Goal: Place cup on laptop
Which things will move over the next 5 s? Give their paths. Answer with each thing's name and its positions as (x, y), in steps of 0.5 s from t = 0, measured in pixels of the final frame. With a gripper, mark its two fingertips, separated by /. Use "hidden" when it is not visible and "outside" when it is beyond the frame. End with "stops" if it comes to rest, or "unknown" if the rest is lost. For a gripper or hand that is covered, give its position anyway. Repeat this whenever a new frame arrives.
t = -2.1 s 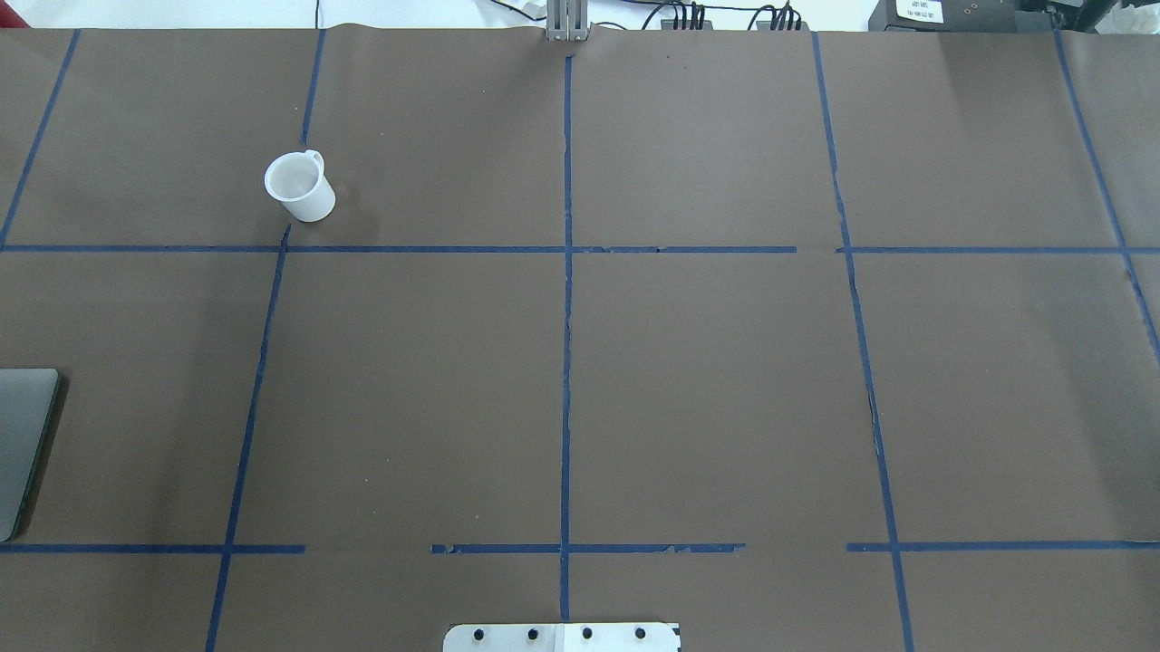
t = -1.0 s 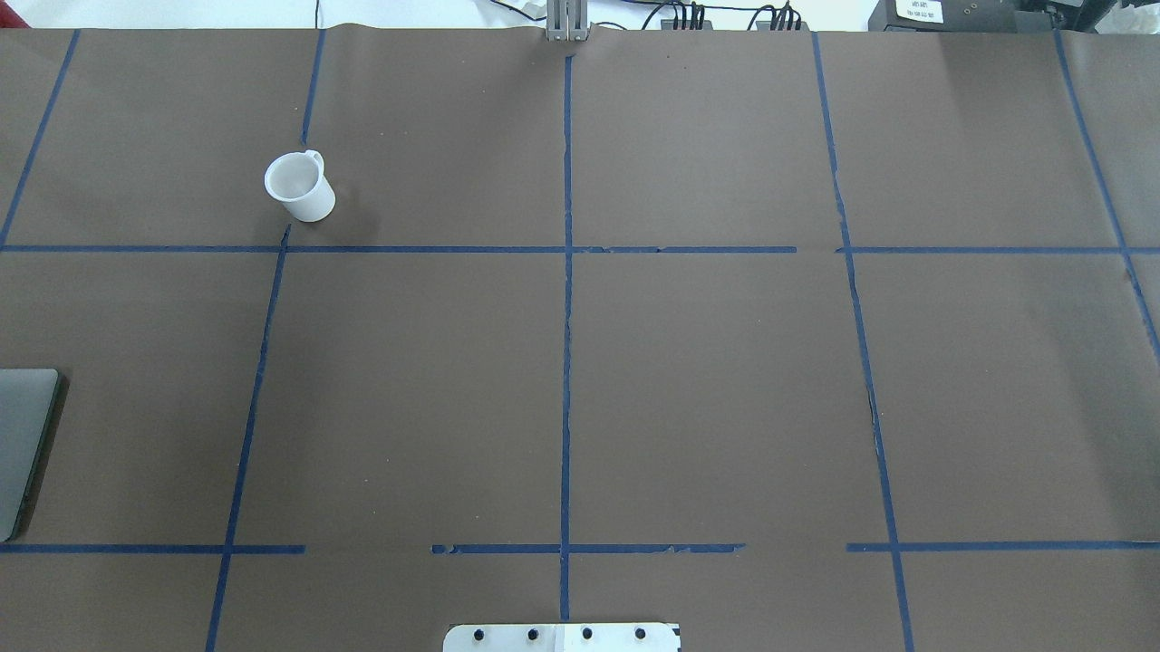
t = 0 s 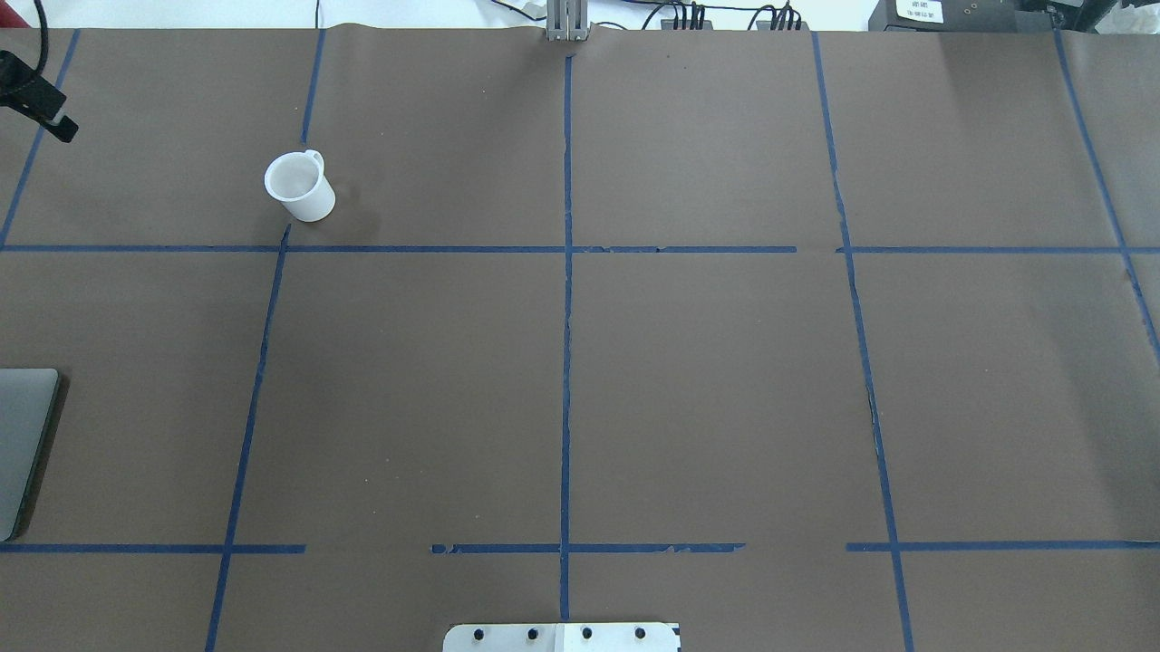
white cup with handle: (301, 187) (301, 187) (301, 187) (301, 187) (301, 187) (301, 187) (299, 184) (297, 181) (264, 147) (174, 149) hidden
black robot gripper: (0, 120)/(71, 139) (116, 119)/(194, 136) (205, 115)/(280, 121) (252, 119)/(321, 123) (271, 144)/(335, 151) (279, 155)/(337, 163) (289, 155)/(331, 161) (301, 152)/(323, 156) (277, 122)/(289, 126) (190, 123)/(203, 127) outside

